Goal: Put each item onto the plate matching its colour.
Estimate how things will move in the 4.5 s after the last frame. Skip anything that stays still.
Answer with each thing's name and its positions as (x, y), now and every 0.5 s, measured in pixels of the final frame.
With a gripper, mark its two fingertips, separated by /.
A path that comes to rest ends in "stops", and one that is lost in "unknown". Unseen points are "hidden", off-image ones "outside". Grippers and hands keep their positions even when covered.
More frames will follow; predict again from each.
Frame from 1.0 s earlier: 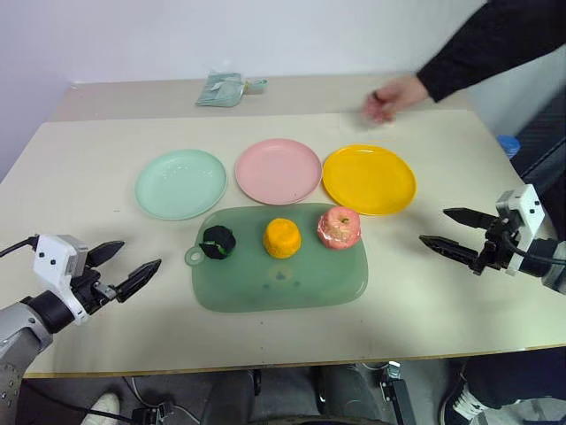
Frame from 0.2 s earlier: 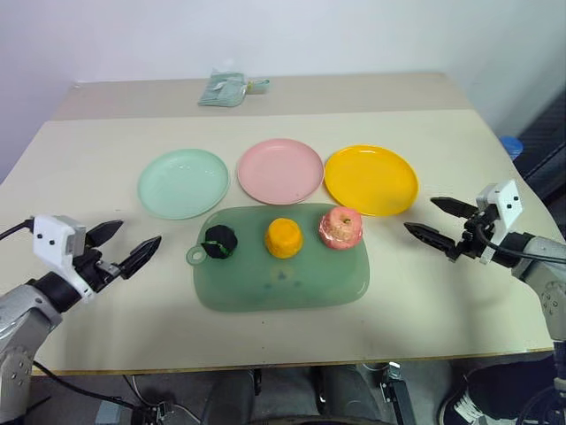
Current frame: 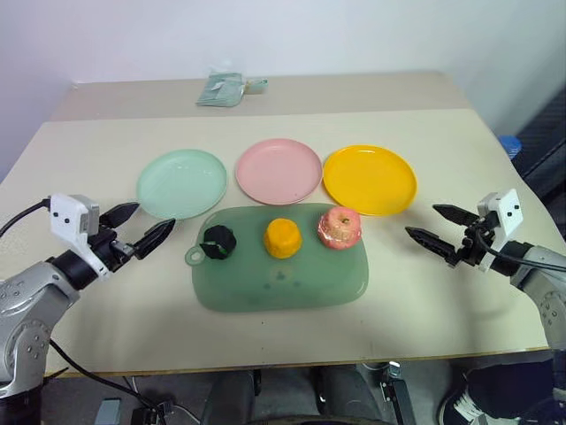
dark green round item: (218, 242) (218, 242) (205, 221) (184, 190) (180, 184) stops
yellow-orange fruit: (282, 238) (282, 238) (282, 238) (282, 238) (294, 212) (313, 167) (375, 174) stops
pink apple: (340, 228) (340, 228) (340, 228) (340, 228) (341, 227) (343, 227) (343, 227) (336, 218) (305, 182) (294, 170)
mint green plate: (182, 183) (182, 183) (182, 183) (175, 177) stops
left gripper: (139, 204)/(175, 220) (203, 220)/(225, 251) (205, 208)/(225, 220) (187, 176)/(201, 178) (185, 196)/(205, 210) (213, 239)/(234, 274) (244, 255)/(263, 298) (233, 254)/(254, 294) (187, 236)/(216, 266) (155, 231)/(191, 253)
right gripper: (432, 206)/(405, 228) (387, 225)/(368, 260) (363, 217)/(343, 257) (331, 199)/(311, 241) (315, 181)/(294, 216) (326, 154)/(305, 178) (370, 167)/(350, 187) (354, 197)/(337, 227) (328, 170)/(310, 189) (349, 143)/(323, 167)

